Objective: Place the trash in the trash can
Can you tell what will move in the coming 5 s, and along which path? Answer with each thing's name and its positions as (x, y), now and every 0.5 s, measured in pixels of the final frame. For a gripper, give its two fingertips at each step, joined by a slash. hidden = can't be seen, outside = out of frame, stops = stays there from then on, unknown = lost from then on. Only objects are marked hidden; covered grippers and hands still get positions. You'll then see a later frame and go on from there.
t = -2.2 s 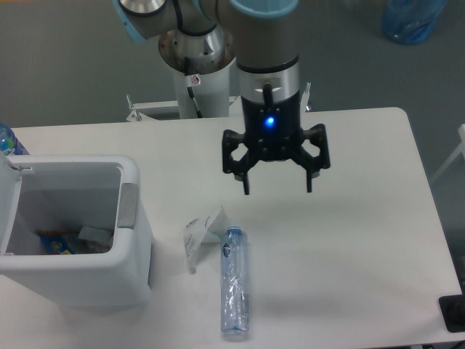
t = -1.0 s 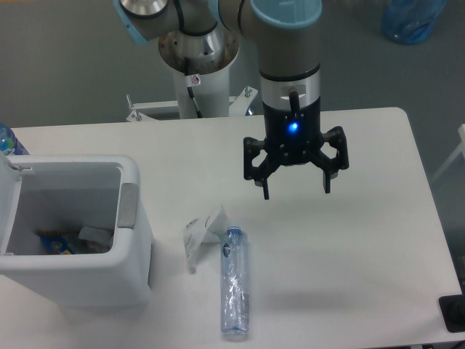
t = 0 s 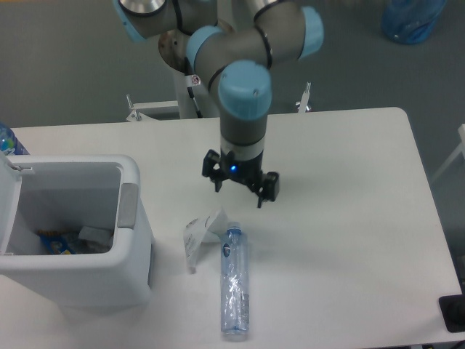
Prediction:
crumpled white wrapper: (203, 236) (203, 236) (202, 238) (201, 235) (214, 233) (223, 228) (189, 214) (110, 208) (73, 213) (79, 224) (82, 232)
gripper: (259, 203)/(221, 188) (237, 221)/(202, 205) (224, 225)/(213, 220) (219, 218)/(219, 218) (221, 206)/(221, 206) (225, 189)/(225, 189) (192, 167)/(192, 167) (101, 159)/(101, 159) (53, 169)/(46, 165) (83, 180)/(27, 146) (191, 198)/(132, 180)

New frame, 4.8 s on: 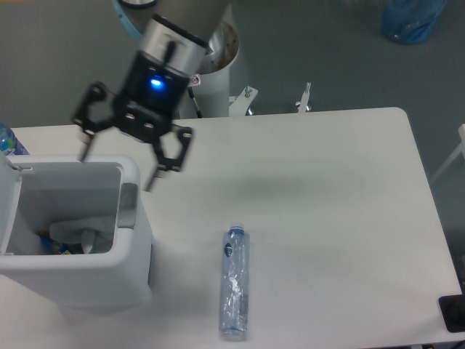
clear plastic bottle: (234, 283) (234, 283) (234, 283) (234, 283) (234, 283) (234, 283) (234, 282) (234, 280) (233, 279) (273, 282) (301, 272)
gripper: (146, 186)/(87, 159) (257, 223)/(201, 221) (287, 280)/(235, 281) (281, 300)/(235, 299) (262, 308)/(219, 306) (258, 314)/(216, 312) (257, 315)/(216, 313) (249, 316)/(220, 315) (244, 316)/(223, 315) (278, 314)/(252, 314) (343, 300)/(308, 305)

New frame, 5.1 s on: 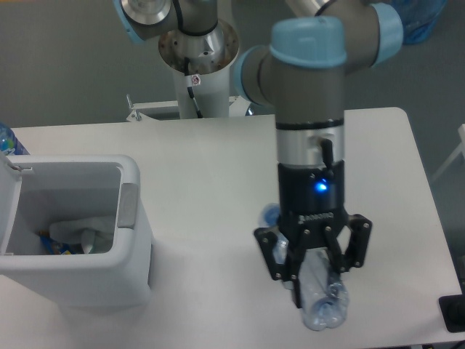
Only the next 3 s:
clear plastic bottle: (305, 268) (220, 257) (108, 246) (45, 241) (75, 235) (84, 239) (84, 239)
gripper: (337, 295)/(302, 301) (245, 280)/(206, 284) (135, 272)/(93, 272) (58, 272)/(9, 268) (88, 263)/(13, 255) (211, 233)/(138, 231) (316, 212)/(248, 218)

